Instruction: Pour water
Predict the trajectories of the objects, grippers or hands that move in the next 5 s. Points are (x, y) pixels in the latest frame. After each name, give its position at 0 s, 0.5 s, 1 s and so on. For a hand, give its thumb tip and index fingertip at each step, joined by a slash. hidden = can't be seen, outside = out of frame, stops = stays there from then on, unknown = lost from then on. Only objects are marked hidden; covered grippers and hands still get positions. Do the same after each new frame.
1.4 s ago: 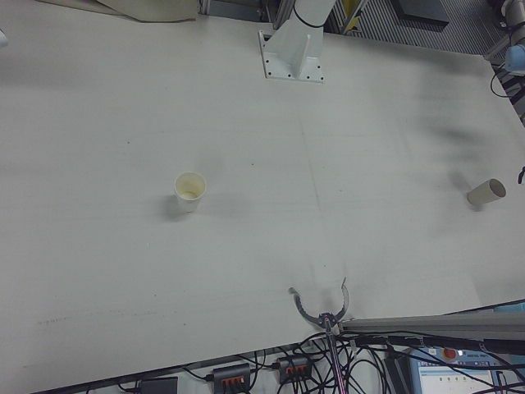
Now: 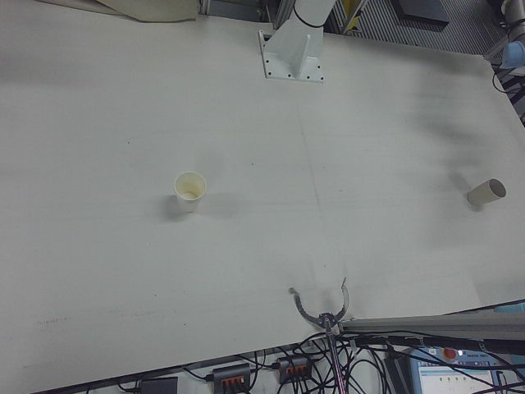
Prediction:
left robot hand: outside outside outside (57, 24)/(0, 103) (64, 26)/(0, 107) (71, 26)/(0, 109) (81, 24)/(0, 110) (90, 21)/(0, 111) (94, 24)/(2, 111) (97, 26)/(4, 112) (101, 32)/(10, 119)
right robot hand: outside outside outside (499, 162)/(523, 219) (493, 163)/(522, 220) (487, 164)/(516, 219) (483, 164)/(507, 218) (479, 165)/(498, 216) (479, 166)/(490, 207) (479, 170)/(485, 200) (483, 174)/(488, 195)

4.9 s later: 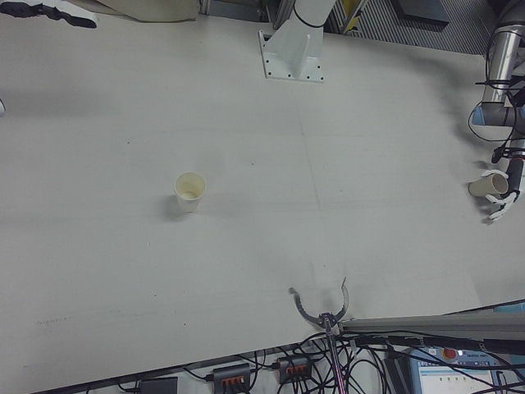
white paper cup: (190, 192) (190, 192) (190, 192) (190, 192) (191, 192) (192, 192) (192, 192) (193, 192) (192, 191) (191, 185) (189, 180)
beige paper cup: (489, 185) (496, 178) (503, 170) (509, 163) stops
left robot hand: (97, 25)/(2, 112) (123, 74)/(48, 157) (150, 123)/(94, 203) (173, 164)/(134, 238) (184, 167)/(148, 230) (194, 170)/(162, 223) (200, 171)/(171, 221) (205, 171)/(180, 220) (209, 171)/(188, 216) (210, 171)/(190, 206) (210, 170)/(193, 197)
right robot hand: (482, 175)/(486, 196) (489, 167)/(495, 188) (497, 160)/(503, 180) (503, 153)/(510, 173) stops

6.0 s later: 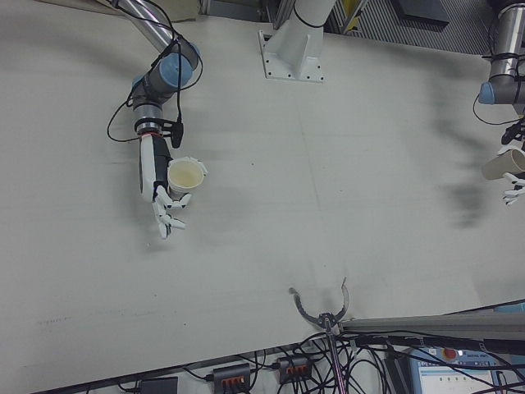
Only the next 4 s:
white paper cup: (185, 177) (189, 175) (192, 172) (222, 151) (290, 105) (318, 87) (312, 91) (306, 95) (284, 79)
beige paper cup: (504, 165) (439, 152) (374, 139) (334, 130) (326, 128) (323, 127) (323, 126) (324, 126) (386, 158)
left robot hand: (206, 173)/(190, 195) (210, 170)/(194, 192) (214, 167)/(197, 190) (241, 143)/(234, 168) (300, 87)/(315, 122) (325, 65)/(351, 105) (322, 70)/(350, 112) (318, 75)/(349, 119) (282, 59)/(303, 106)
right robot hand: (497, 154)/(504, 175) (435, 139)/(434, 160) (374, 124)/(364, 146) (335, 114)/(320, 136) (327, 112)/(312, 133) (324, 111)/(309, 131) (324, 111)/(309, 131) (325, 110)/(310, 131) (381, 143)/(377, 166)

